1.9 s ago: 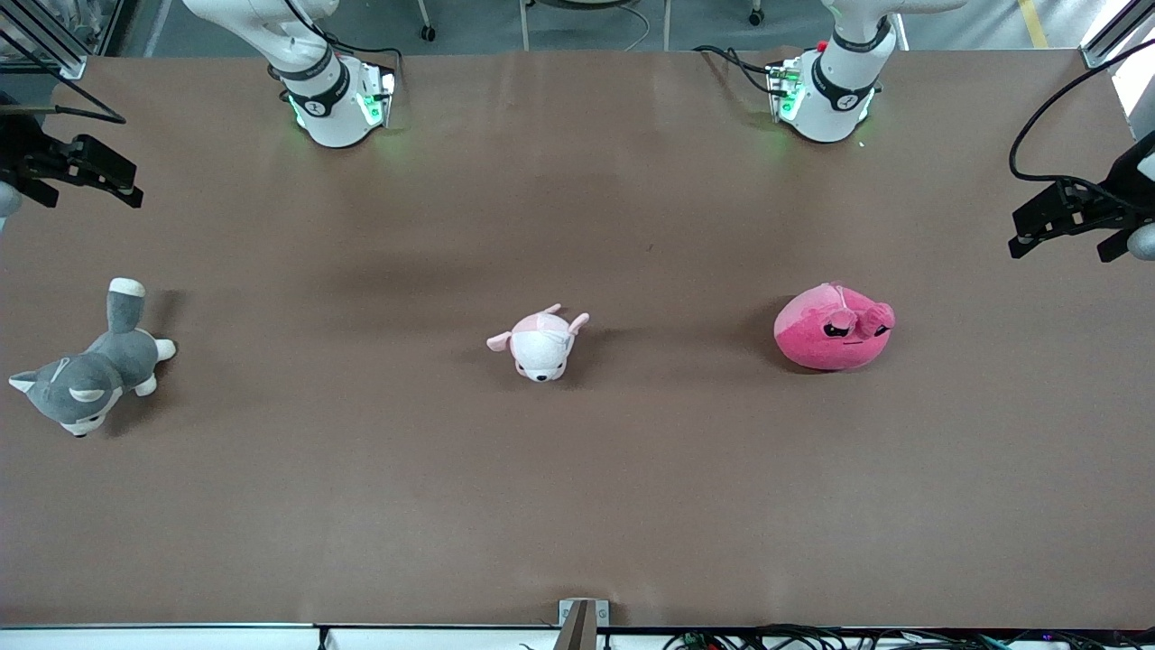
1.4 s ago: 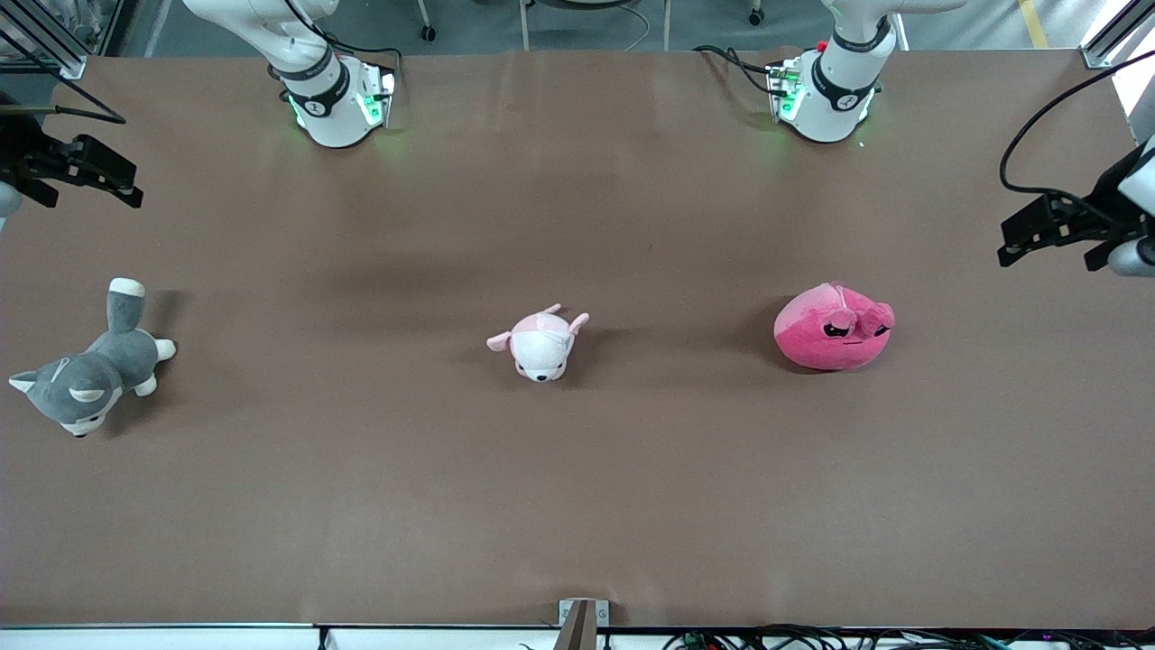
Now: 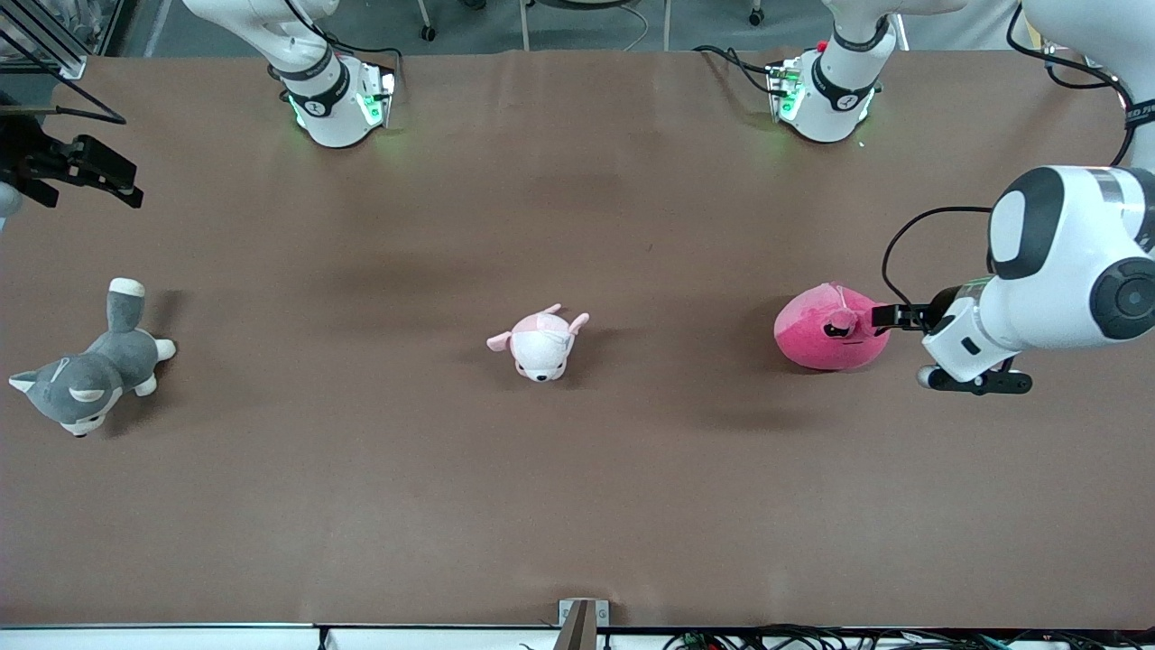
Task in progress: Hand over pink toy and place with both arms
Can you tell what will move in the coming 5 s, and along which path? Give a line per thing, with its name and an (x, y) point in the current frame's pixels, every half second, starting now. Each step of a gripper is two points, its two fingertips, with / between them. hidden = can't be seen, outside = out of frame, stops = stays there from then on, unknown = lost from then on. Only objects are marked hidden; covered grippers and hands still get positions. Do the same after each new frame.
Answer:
round bright pink plush toy: (832, 327) (832, 327) (832, 327) (828, 326) (821, 324) (815, 322) (725, 290) (604, 260) (521, 245) stops
robot's left gripper: (878, 321)/(934, 323) (868, 324)/(921, 326) (864, 325)/(907, 326) (867, 323)/(888, 324) (874, 324)/(879, 325) (874, 309)/(880, 309) (756, 257)/(763, 257) (617, 218)/(623, 218) (531, 200)/(538, 200) (506, 198)/(512, 198) (506, 200)/(513, 200)
robot's right gripper: (58, 200)/(137, 200) (58, 200)/(137, 200) (58, 200)/(137, 200) (63, 200)/(140, 200) (62, 200)/(140, 200) (59, 209)/(135, 210) (100, 272)/(167, 277) (231, 246)/(280, 281) (355, 214)/(392, 262) (430, 185)/(464, 234) (445, 190)/(471, 227)

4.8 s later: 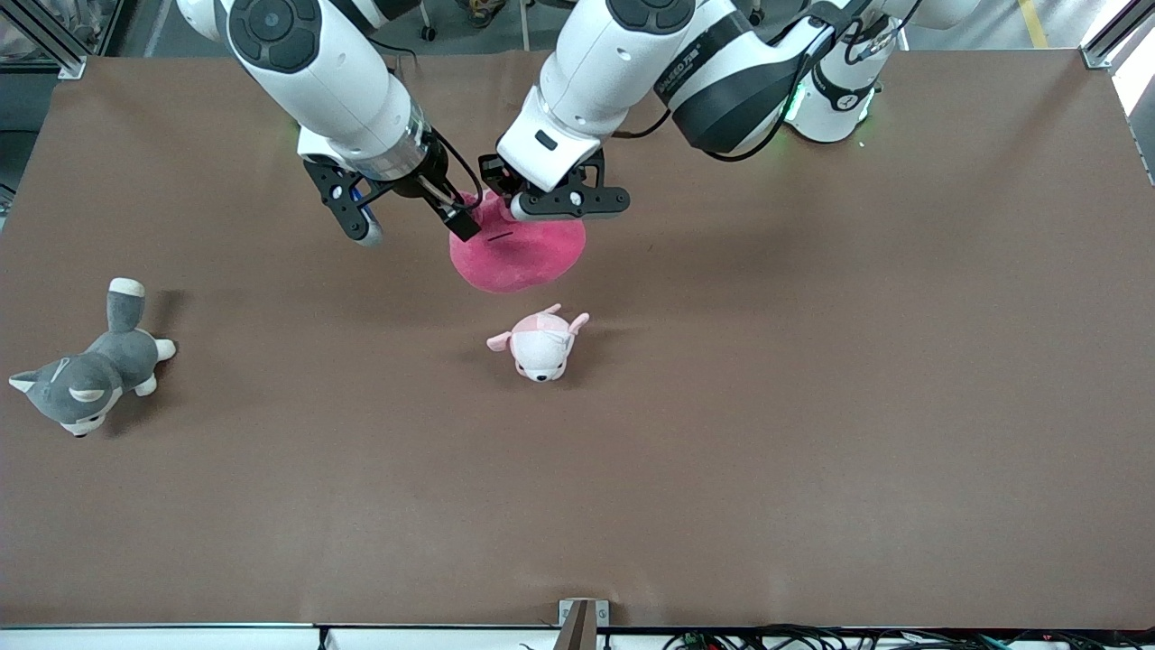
round bright pink plush toy: (516, 242) (511, 237) (506, 243) (393, 284) (362, 306) (334, 328) (315, 344) stops
robot's left gripper: (506, 200)/(513, 200) (506, 200)/(513, 200) (506, 202)/(513, 201) (492, 185)/(544, 185) (662, 127)/(737, 129) (870, 90)/(950, 103) (991, 172)/(1070, 182) (1015, 197)/(1095, 205) (1021, 206)/(1102, 213) (1032, 215)/(1115, 221) (1030, 216)/(1113, 222)
robot's right gripper: (440, 184)/(473, 230) (460, 204)/(469, 216) (454, 214)/(458, 220) (365, 262)/(369, 268) (254, 306)/(258, 310) (254, 322)/(257, 327) (271, 328)/(273, 333) (251, 326)/(262, 352) (165, 338)/(211, 353) (110, 345)/(168, 350) (115, 302)/(180, 309)

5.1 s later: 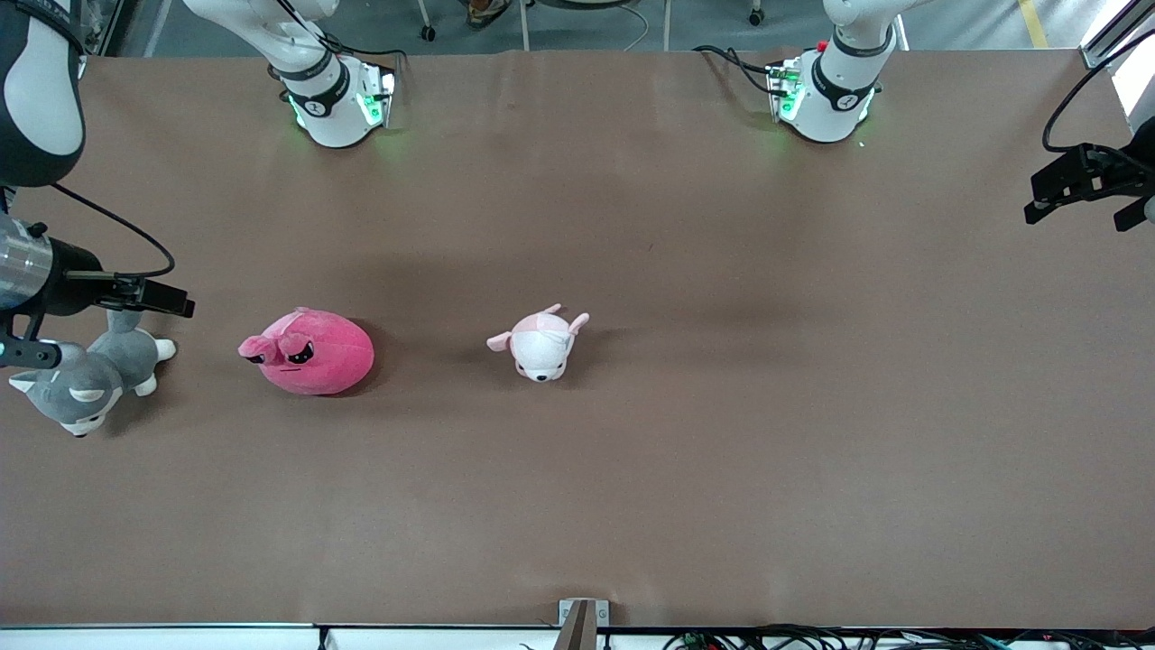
robot's right gripper: (123, 303)/(188, 309) (123, 303)/(188, 309) (106, 290)/(175, 294) (94, 250)/(165, 253) (100, 192)/(171, 193) (56, 185)/(133, 186) stops

